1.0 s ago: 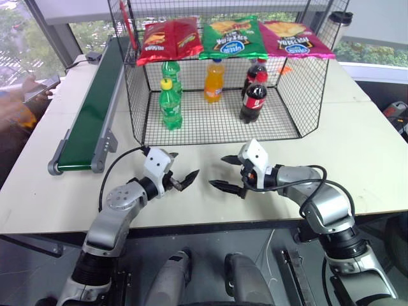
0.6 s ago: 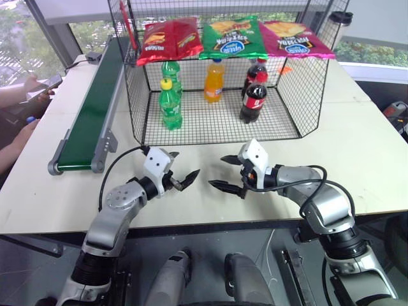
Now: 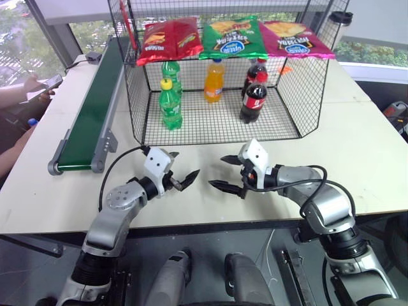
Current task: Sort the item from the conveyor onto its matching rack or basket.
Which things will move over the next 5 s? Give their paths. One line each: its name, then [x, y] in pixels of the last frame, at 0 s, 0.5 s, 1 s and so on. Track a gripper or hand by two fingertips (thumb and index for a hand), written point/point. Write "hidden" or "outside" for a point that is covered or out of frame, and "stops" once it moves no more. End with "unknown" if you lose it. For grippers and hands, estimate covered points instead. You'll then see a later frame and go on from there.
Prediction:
orange soda bottle with blue cap: [38, 136] [38, 135] [85, 32] [103, 42] [93, 57] [89, 70] [78, 91] [62, 119] [59, 130] [146, 136] [187, 152]
left gripper: [179, 153]/[200, 169] [180, 154]/[201, 170] [180, 154]/[201, 170] [180, 154]/[201, 170] [171, 149]/[194, 166] [80, 129]/[112, 133] [38, 143]/[70, 137] [57, 139]/[92, 137] [62, 138]/[95, 135] [147, 143]/[172, 156] [189, 159]/[206, 175]
right gripper: [220, 159]/[208, 181] [221, 159]/[208, 182] [221, 160]/[208, 182] [221, 160]/[209, 183] [218, 161]/[207, 185] [203, 146]/[194, 176] [201, 149]/[193, 178] [203, 148]/[194, 177] [205, 148]/[196, 177] [203, 140]/[192, 169] [202, 138]/[193, 167]
human hand: [29, 129]/[40, 124] [29, 131]/[39, 126] [75, 18]/[84, 12] [82, 27]/[83, 13] outside outside outside outside outside outside outside

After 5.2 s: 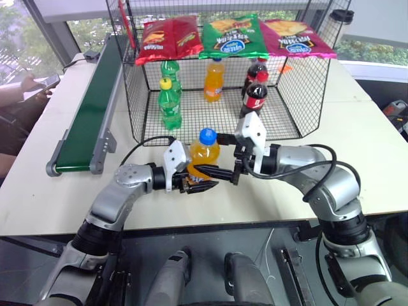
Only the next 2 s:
orange soda bottle with blue cap: [203, 159] [206, 155] [212, 132] [215, 119] [218, 110]
left gripper: [205, 166]/[219, 182] [208, 162]/[223, 180] [173, 149]/[193, 166] [160, 145]/[185, 158] [155, 145]/[185, 150]
right gripper: [201, 137]/[193, 166] [203, 137]/[192, 160] [212, 118]/[198, 134] [217, 104]/[201, 116] [221, 93]/[202, 100]

